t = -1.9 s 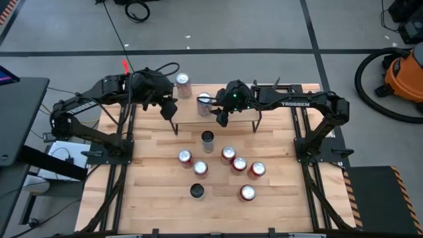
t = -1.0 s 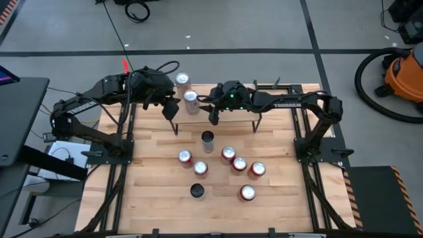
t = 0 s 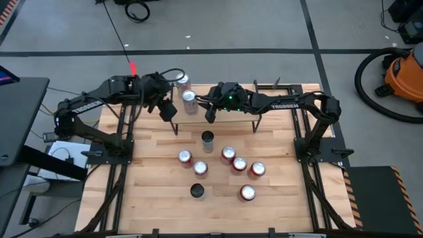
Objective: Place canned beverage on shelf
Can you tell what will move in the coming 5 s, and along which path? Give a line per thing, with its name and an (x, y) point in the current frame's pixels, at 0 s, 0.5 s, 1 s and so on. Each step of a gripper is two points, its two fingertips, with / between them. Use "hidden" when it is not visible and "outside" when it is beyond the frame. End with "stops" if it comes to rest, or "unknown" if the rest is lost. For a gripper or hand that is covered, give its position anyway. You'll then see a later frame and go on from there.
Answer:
robot's left gripper: (167, 95)/(173, 102) (166, 97)/(171, 103) (168, 99)/(173, 106) (172, 97)/(178, 102) (171, 94)/(177, 99) (173, 93)/(179, 98) (173, 97)/(179, 103) (170, 96)/(175, 102) (167, 93)/(173, 98) (161, 85)/(167, 91) (161, 84)/(167, 89)
robot's right gripper: (198, 102)/(201, 97) (196, 102)/(199, 98) (199, 100)/(202, 95) (200, 96)/(202, 91) (198, 94)/(200, 89) (196, 97)/(198, 92) (194, 98)/(196, 94) (194, 100)/(196, 95) (194, 101)/(196, 97) (202, 116)/(202, 111) (204, 142)/(203, 131)

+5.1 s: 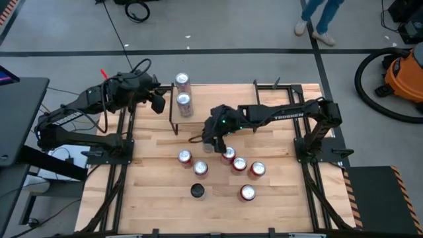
slim grey can with black top: (208, 141) (208, 141) (208, 141) (205, 139) (201, 127) (202, 111) (204, 94) (204, 86) (206, 86) stops
robot's right gripper: (204, 142)/(203, 131) (203, 143)/(202, 130) (205, 146)/(204, 133) (205, 144)/(204, 133) (198, 123)/(197, 111) (201, 96)/(203, 84) (202, 83)/(205, 73) (202, 83)/(206, 72) (201, 83)/(204, 71) (201, 81)/(204, 67) (218, 78)/(223, 66)

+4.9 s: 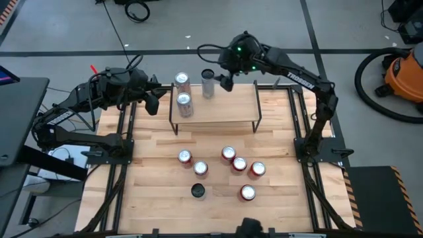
robot's left gripper: (162, 85)/(167, 91) (162, 85)/(167, 91) (162, 85)/(167, 91) (165, 90)/(169, 96) (184, 115)/(187, 122) (194, 144)/(197, 151) (191, 180)/(191, 190) (193, 184)/(188, 201) (201, 183)/(195, 199) (203, 186)/(195, 200) (204, 187)/(200, 199)
robot's right gripper: (214, 77)/(219, 64) (217, 81)/(221, 72) (213, 88)/(217, 80) (221, 97)/(224, 89) (218, 118)/(219, 108) (226, 162)/(225, 150) (218, 179)/(221, 168) (221, 176)/(227, 166) (222, 177)/(229, 167) stops

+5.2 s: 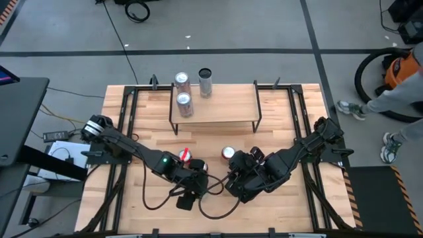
slim grey can with black top: hidden (214, 173) (223, 125) (213, 104) (206, 100) stops
robot's left gripper: (204, 184)/(201, 197) (216, 163)/(213, 176) (220, 114)/(222, 126) (209, 94)/(213, 104) (202, 88)/(205, 98) (204, 90)/(207, 100) (204, 88)/(208, 100) (205, 81)/(209, 95) (210, 82)/(213, 97) (199, 98)/(201, 112) (183, 92)/(186, 106)
robot's right gripper: (229, 172)/(236, 163) (240, 170)/(247, 161) (252, 152)/(257, 141) (257, 132)/(262, 121) (248, 132)/(254, 121) (242, 132)/(248, 121) (242, 133)/(248, 122) (242, 132)/(247, 121) (241, 135)/(245, 124) (229, 151)/(232, 139) (222, 150)/(226, 136)

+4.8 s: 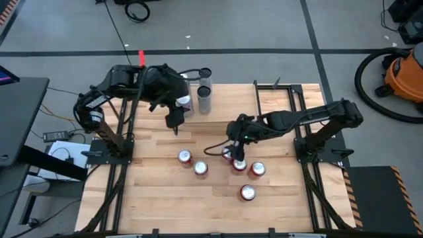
red soda can: (228, 155) (228, 155) (228, 155) (228, 140) (229, 109) (229, 85) stops
robot's left gripper: (186, 95)/(189, 109) (179, 87)/(182, 101) (177, 84)/(181, 98) (176, 82)/(180, 96) (177, 75)/(181, 89) (178, 62)/(181, 76) (179, 55)/(182, 68) (195, 54)/(198, 68) (200, 61)/(203, 75) (197, 59)/(201, 73) (195, 59)/(198, 73)
robot's right gripper: (225, 148)/(229, 133) (222, 156)/(226, 143) (225, 162)/(229, 150) (224, 151)/(229, 140) (228, 114)/(234, 104) (225, 89)/(230, 78) (223, 89)/(227, 78) (224, 87)/(227, 77) (227, 91)/(230, 81) (226, 90)/(230, 77) (226, 84)/(230, 71)

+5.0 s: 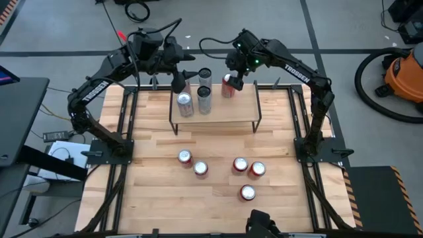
robot's left gripper: (195, 59)/(198, 73) (187, 57)/(192, 70) (184, 60)/(188, 73) (181, 58)/(186, 71) (181, 59)/(185, 72) (181, 59)/(185, 72) (180, 61)/(185, 74) (185, 62)/(189, 74) (195, 83)/(199, 97) (194, 90)/(197, 104) (192, 90)/(197, 104)
robot's right gripper: (226, 84)/(230, 71) (231, 78)/(236, 65) (232, 71)/(238, 61) (230, 73)/(234, 70) (226, 76)/(228, 76) (223, 79)/(225, 79) (233, 69)/(237, 65) (243, 94)/(249, 85) (250, 134)/(255, 121) (260, 168)/(260, 153) (259, 176)/(256, 161)

